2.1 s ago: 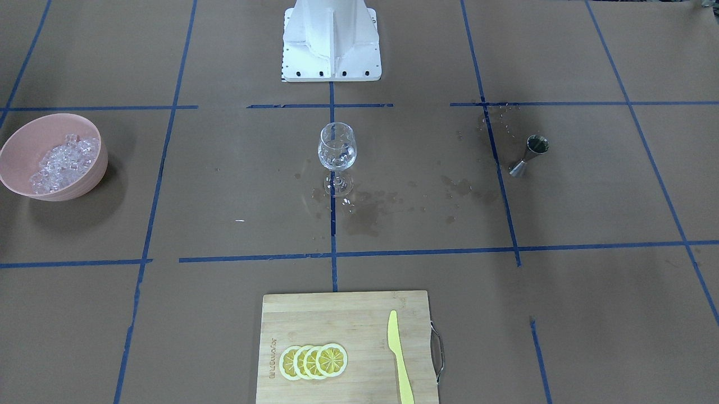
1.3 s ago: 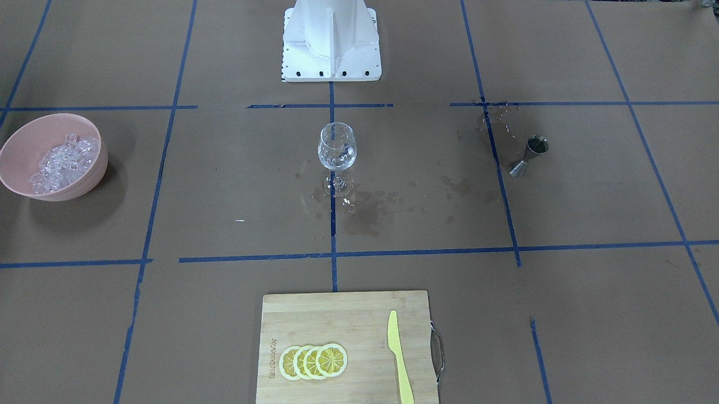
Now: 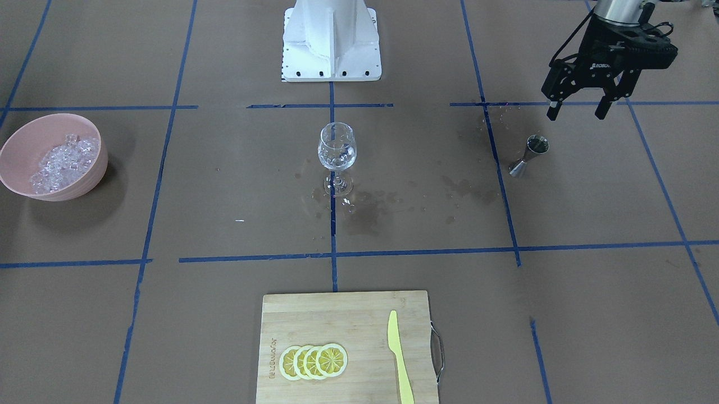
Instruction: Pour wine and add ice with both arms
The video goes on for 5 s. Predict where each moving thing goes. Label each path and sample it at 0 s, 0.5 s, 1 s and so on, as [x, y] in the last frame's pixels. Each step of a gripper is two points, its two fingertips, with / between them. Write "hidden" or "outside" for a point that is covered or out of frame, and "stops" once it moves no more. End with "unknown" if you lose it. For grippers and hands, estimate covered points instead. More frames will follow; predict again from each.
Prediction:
robot's left gripper: [599, 118]/[554, 119] [575, 112]/[536, 113] [545, 108]/[509, 113] [551, 123]/[517, 130] [552, 141]/[518, 150] [551, 151]/[518, 159] [543, 156]/[510, 163] [544, 159]/[512, 165] [541, 161]/[515, 167] stops

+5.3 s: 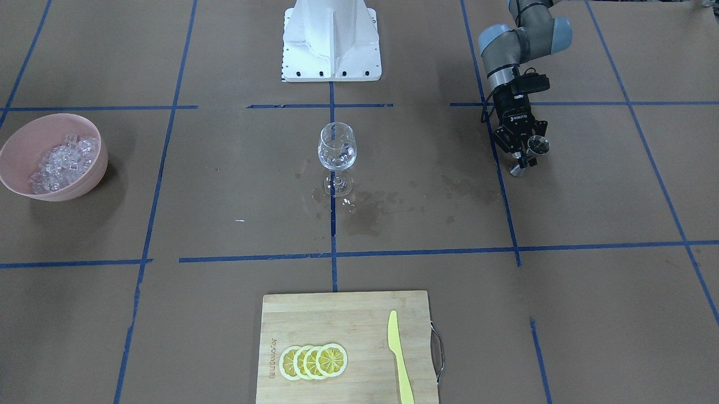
steel jigger: [529, 156] [526, 152] [522, 147] [512, 143] [496, 139] [498, 138] [500, 136] [482, 136] [449, 135] [415, 135] [397, 134]
robot's left gripper: [533, 166]/[525, 168] [529, 162]/[521, 163] [526, 158]/[519, 159] [510, 155]/[501, 156] [502, 154]/[491, 155] [515, 151]/[503, 152] [512, 151]/[501, 152] [493, 149]/[481, 149] [451, 153]/[438, 153] [415, 157]/[404, 156] [398, 151]/[387, 149]
robot's right gripper: outside outside outside outside outside outside [24, 172]/outside [33, 171]/outside [37, 167]/outside stops

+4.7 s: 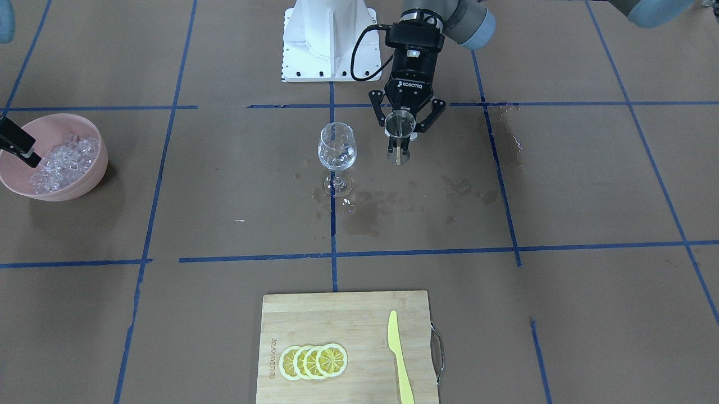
steel jigger: [399, 135] [395, 133] [392, 132] [387, 130] [381, 127] [375, 125] [377, 124] [378, 123] stops
robot's left gripper: [404, 154]/[393, 153] [394, 150]/[383, 148] [395, 152]/[384, 150] [391, 148]/[380, 147] [384, 144]/[374, 142] [382, 140]/[373, 140] [384, 138]/[376, 139] [385, 136]/[378, 138] [386, 135]/[381, 138] stops

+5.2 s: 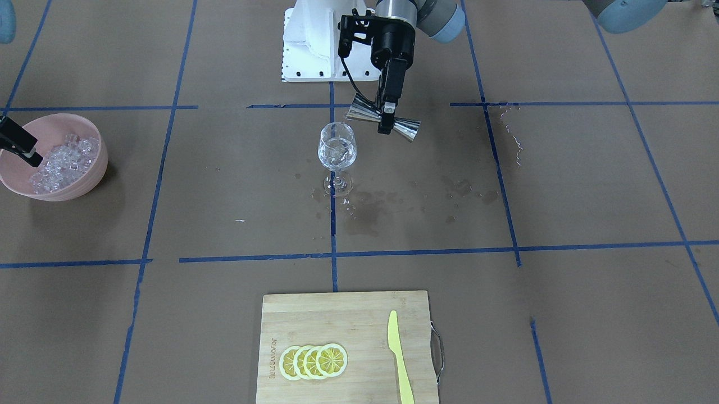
steel jigger: [382, 119] [380, 117] [377, 110] [377, 103] [385, 103] [394, 106] [417, 116] [453, 125] [494, 132] [521, 134] [540, 134]
robot's left gripper: [387, 129]/[385, 133] [385, 128]/[384, 132] [379, 120]/[377, 124] [382, 116]/[375, 120] [391, 120]/[381, 121] [398, 122]/[387, 121] [417, 131]/[406, 130] [455, 144]/[444, 143] [494, 147]/[482, 146] [537, 152]/[526, 151] [544, 149]/[533, 148]
robot's right gripper: [40, 164]/outside [39, 164]/outside [39, 164]/outside [40, 164]/outside [41, 164]/outside [40, 165]/outside [41, 165]/outside [42, 165]/outside [46, 165]/[1, 163] [48, 165]/[4, 163] [56, 164]/[12, 163]

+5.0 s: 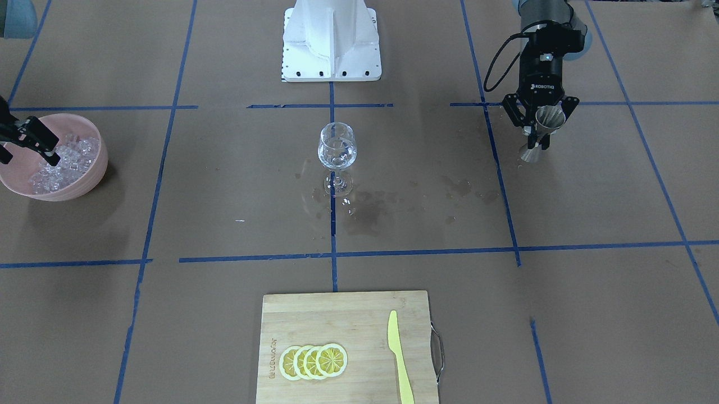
steel jigger: [541, 134] [544, 138] [547, 141] [547, 141] [546, 141] [546, 144] [547, 149] [548, 154] [544, 152] [539, 149] [531, 149]
clear ice cube: [62, 150] [62, 150] [62, 150] [62, 150] [62, 152] [61, 151] [59, 148] [57, 145] [49, 139] [40, 131] [30, 122]
robot's left gripper: [544, 149]/[533, 148] [546, 151]/[536, 150] [550, 157]/[539, 156] [550, 157]/[539, 156] [548, 156]/[538, 156] [548, 156]/[537, 156] [548, 158]/[538, 158] [550, 166]/[540, 166] [551, 169]/[541, 169] [542, 160]/[533, 160] [536, 161]/[527, 161]
robot's right gripper: [57, 164]/[13, 162] [68, 163]/[24, 161] [76, 161]/[32, 159] [79, 161]/[36, 159] [84, 157]/[44, 155] [79, 158]/[54, 157] [72, 158]/[63, 157] [69, 149]/[60, 149] [60, 142]/[50, 143] [54, 132]/[44, 133] [44, 124]/[34, 125]

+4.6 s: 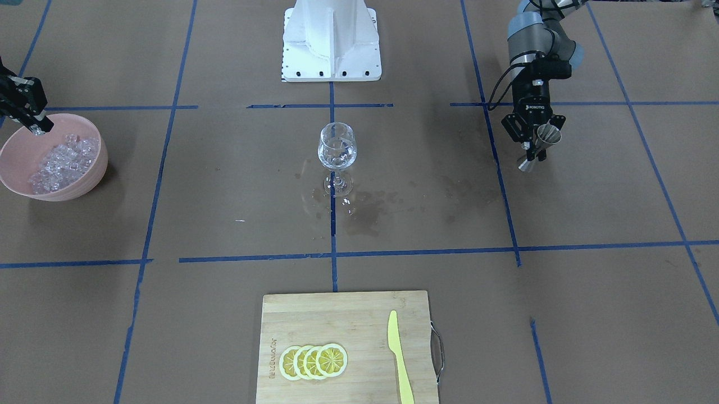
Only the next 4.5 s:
steel jigger: [538, 148] [529, 149] [524, 151] [521, 155] stops
clear ice cube: [38, 129] [28, 120] [25, 117] [24, 117] [24, 116] [25, 114] [26, 113] [26, 113] [29, 112] [35, 110]
robot's left gripper: [541, 160]/[532, 160] [532, 162]/[523, 161] [524, 164]/[515, 164] [525, 164]/[515, 164] [527, 165]/[514, 164] [530, 165]/[513, 164] [537, 163]/[510, 163] [533, 161]/[495, 159] [536, 158]/[500, 154] [541, 151]/[505, 146]
robot's right gripper: [52, 130]/[42, 131] [42, 122]/[33, 123] [40, 118]/[30, 120] [39, 118]/[29, 119] [39, 117]/[30, 118] [40, 115]/[31, 117] [41, 115]/[31, 116] [40, 114]/[31, 116] [41, 112]/[31, 114] [46, 111]/[36, 113]

